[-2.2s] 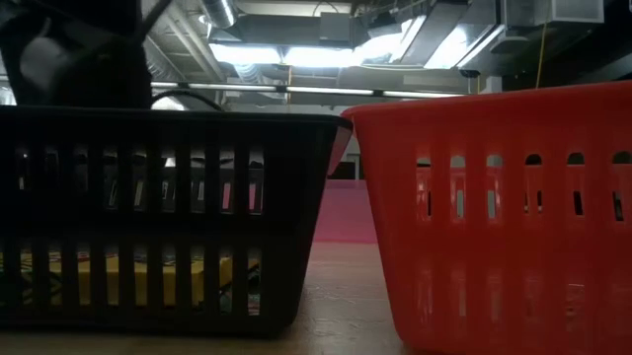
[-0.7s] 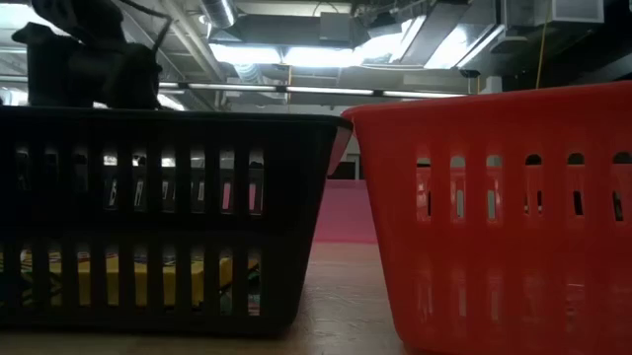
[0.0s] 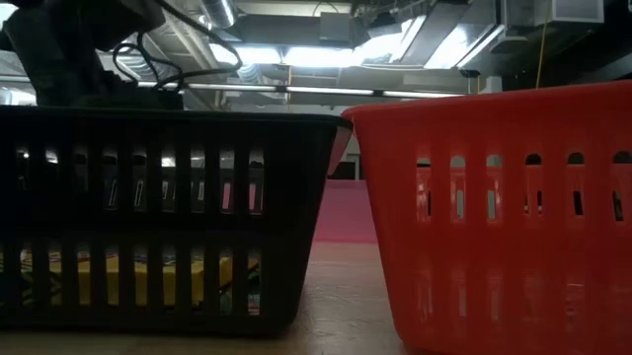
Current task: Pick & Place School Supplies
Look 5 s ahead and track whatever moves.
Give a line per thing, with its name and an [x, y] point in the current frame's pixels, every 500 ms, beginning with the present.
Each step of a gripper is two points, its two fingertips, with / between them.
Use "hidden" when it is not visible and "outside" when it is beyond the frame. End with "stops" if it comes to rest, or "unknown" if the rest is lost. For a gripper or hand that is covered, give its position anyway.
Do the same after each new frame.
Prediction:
left gripper: [114, 227]/[153, 227] [148, 232]/[183, 227] [163, 235]/[193, 230] [163, 235]/[193, 230] [133, 232]/[163, 227] [148, 232]/[178, 227] [148, 232]/[178, 227] [148, 232]/[178, 227] [150, 232]/[179, 227] [154, 233]/[184, 229] [158, 235]/[188, 230]
right gripper: outside outside outside [418, 46]/[427, 29] [416, 34]/[425, 15] [428, 9]/[436, 1] outside outside outside outside outside

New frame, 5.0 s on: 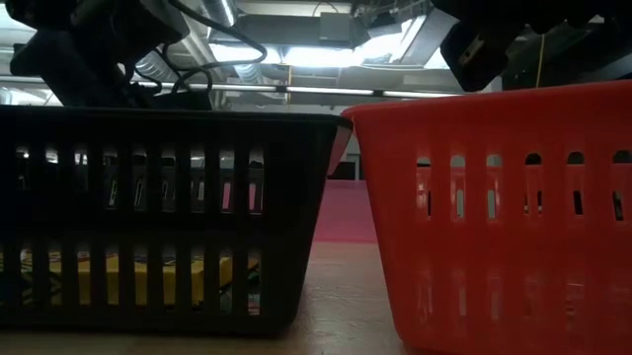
right gripper: outside outside outside [423, 26]/[433, 7] [422, 25]/[432, 7] [421, 23]/[431, 5] [420, 17]/[430, 3] [419, 11]/[430, 1] [415, 31]/[427, 19] [411, 51]/[424, 36] [409, 59]/[420, 43]

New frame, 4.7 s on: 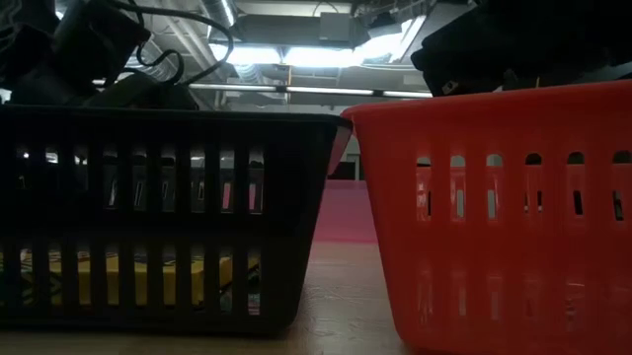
red plastic basket: [506, 219] [506, 219] [506, 219] [506, 219] [506, 219] [506, 219] [506, 219] [506, 219] [503, 220] [501, 218] [498, 201]
left gripper: [163, 235]/[188, 230] [160, 236]/[185, 231] [155, 238]/[180, 233] [153, 239]/[178, 234] [149, 241]/[174, 236] [148, 242]/[173, 237] [148, 242]/[173, 237] [145, 242]/[170, 237] [143, 242]/[168, 237] stops
right gripper: [410, 59]/[423, 43] [408, 57]/[420, 41] [407, 53]/[419, 36] [409, 41]/[421, 22] [415, 26]/[427, 8] [401, 59]/[411, 41] [338, 110]/[357, 101] [283, 166]/[311, 164] [269, 193]/[298, 196] [270, 203]/[299, 208] [274, 217]/[305, 227]

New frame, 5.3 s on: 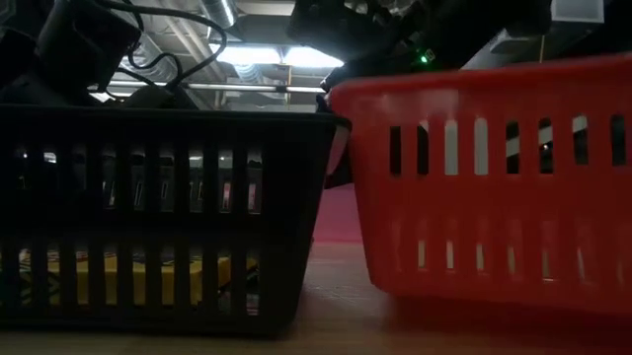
red plastic basket: [495, 185] [498, 203] [502, 220] stops
yellow and green cardboard box: hidden hidden hidden hidden hidden hidden hidden hidden [227, 55] [184, 34] [160, 54]
left gripper: [143, 235]/[168, 230] [143, 233]/[168, 228] [143, 232]/[168, 227] [146, 232]/[171, 227] [148, 232]/[173, 227] [150, 231]/[172, 226] [157, 223]/[170, 220] [150, 155]/[159, 157] [142, 83]/[148, 91] [64, 25]/[69, 38] [46, 46]/[52, 57]
right gripper: [276, 227]/[308, 242] [279, 227]/[310, 244] [281, 227]/[312, 246] [279, 227]/[312, 247] [276, 229]/[312, 247] [278, 233]/[312, 247] [290, 235]/[310, 244] [289, 152]/[304, 159] [287, 63]/[297, 68] [279, 11]/[288, 15] [243, 26]/[255, 35]

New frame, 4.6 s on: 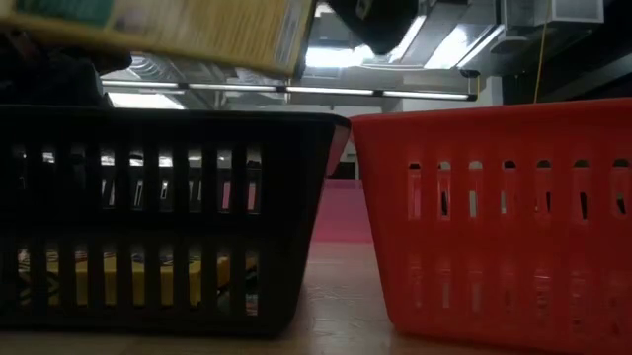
yellow and green cardboard box: [170, 27] [158, 61] [143, 200] stops
left gripper: [39, 15]/[44, 30] [47, 54]/[54, 64] [59, 104]/[84, 113] [151, 155]/[186, 150] [195, 178]/[229, 174] [203, 190]/[236, 185] [217, 197]/[247, 192] [217, 197]/[242, 192] [207, 197]/[222, 195] [178, 182]/[190, 182] [118, 177]/[130, 177]
right gripper: [276, 5]/[286, 10] [235, 32]/[247, 41] [228, 24]/[245, 56] [291, 25]/[304, 41] outside outside outside outside outside outside outside

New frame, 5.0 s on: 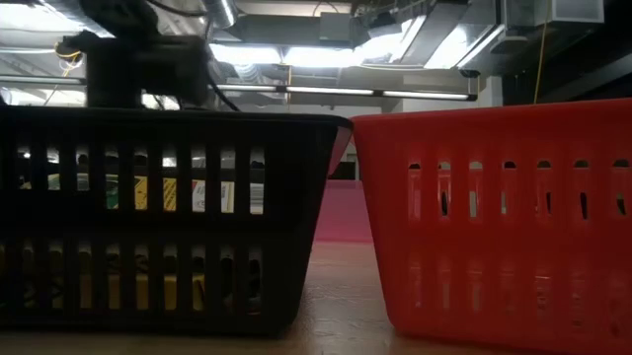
left gripper: [118, 177]/[130, 177] [94, 212]/[106, 212] [94, 217]/[106, 217] [84, 207]/[96, 207] [64, 187]/[76, 187] [40, 164]/[57, 164] [40, 176]/[69, 176] [59, 205]/[94, 205] [66, 223]/[101, 223] [64, 212]/[99, 212] [66, 213]/[101, 213]
right gripper: outside outside [331, 0]/[324, 18] [331, 37]/[328, 77] [310, 56]/[309, 96] [297, 51]/[308, 66] [290, 93]/[298, 96] [277, 73]/[285, 80] [280, 40]/[288, 51] stops

